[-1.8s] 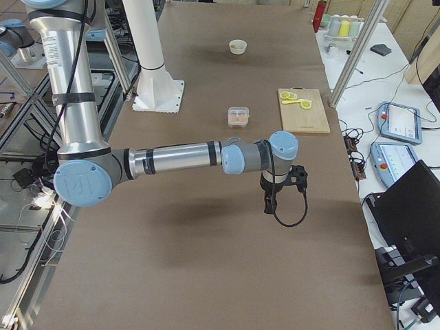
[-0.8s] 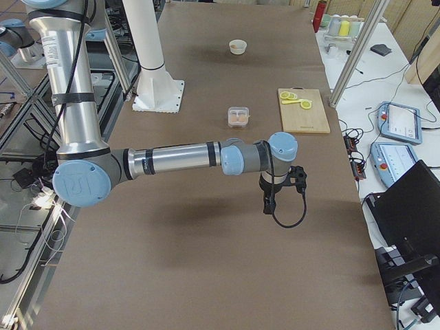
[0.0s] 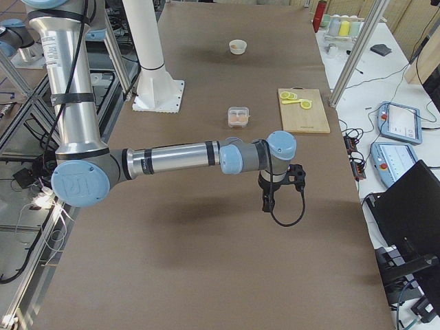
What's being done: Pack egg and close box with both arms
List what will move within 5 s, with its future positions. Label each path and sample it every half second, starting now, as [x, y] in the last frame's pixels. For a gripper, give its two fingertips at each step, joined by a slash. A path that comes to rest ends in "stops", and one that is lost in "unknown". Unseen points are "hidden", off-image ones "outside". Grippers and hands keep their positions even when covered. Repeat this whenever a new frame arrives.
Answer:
robot's left gripper: outside [249, 5]/[243, 9] [245, 23]/[237, 26] [239, 34]/[231, 37] [239, 39]/[231, 41] [238, 43]/[231, 45] [238, 44]/[231, 47] [237, 46]/[230, 48] stops

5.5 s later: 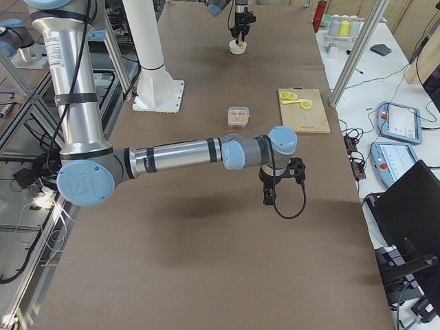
brown egg: [240, 43] [241, 51] [242, 58] [242, 66] [238, 78] [234, 90] [233, 97] [235, 101] [237, 105] [237, 108] [235, 109]
robot's left gripper: [241, 44]/[235, 46] [249, 47]/[244, 48] [250, 57]/[245, 59] [244, 64]/[238, 65] [235, 77]/[229, 78] [234, 89]/[227, 90] [237, 99]/[230, 101] [239, 103]/[232, 106] [240, 107]/[233, 109] [239, 108]/[233, 111] [237, 109]/[230, 111]
robot's right gripper: [263, 181]/[266, 202] [263, 182]/[265, 203] [257, 181]/[259, 202] [254, 179]/[257, 200] [253, 175]/[256, 195] [253, 171]/[256, 191] [252, 167]/[255, 188] [252, 159]/[255, 179] [252, 158]/[255, 178] stops

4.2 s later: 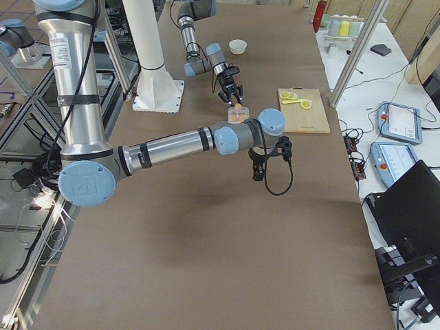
robot's left gripper: [240, 108]/[233, 110] [238, 108]/[231, 111] [236, 109]/[230, 111] [236, 109]/[229, 111] [240, 104]/[226, 109] [255, 89]/[242, 91] [267, 67]/[264, 67] [271, 52]/[271, 52] [271, 51]/[271, 51] [271, 50]/[271, 50] [271, 45]/[271, 45]
robot's right gripper: [253, 158]/[256, 177] [253, 156]/[257, 176] [254, 156]/[256, 176] [254, 156]/[256, 176] [254, 155]/[257, 175] [258, 146]/[258, 165] [256, 133]/[254, 147] [243, 125]/[241, 132] [237, 122]/[237, 125] [237, 120]/[237, 120] [239, 115]/[239, 115]

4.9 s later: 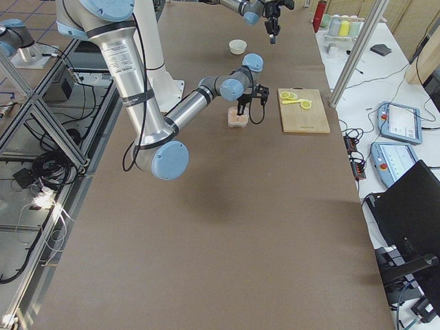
robot's left gripper: [271, 45]/[271, 45] [271, 43]/[271, 43] [270, 43]/[270, 43] [269, 44]/[269, 43] [269, 43]/[269, 43] [275, 19]/[275, 19] [264, 11]/[264, 11] [258, 8]/[258, 8] [250, 5]/[250, 5] stops
robot's right gripper: [239, 116]/[239, 116] [245, 109]/[245, 109] [249, 102]/[249, 102] [256, 109]/[256, 109] [261, 144]/[261, 144] [262, 171]/[262, 171] [263, 185]/[263, 185] [269, 194]/[269, 194] [267, 191]/[267, 191] [260, 198]/[260, 198] [258, 199]/[258, 201]

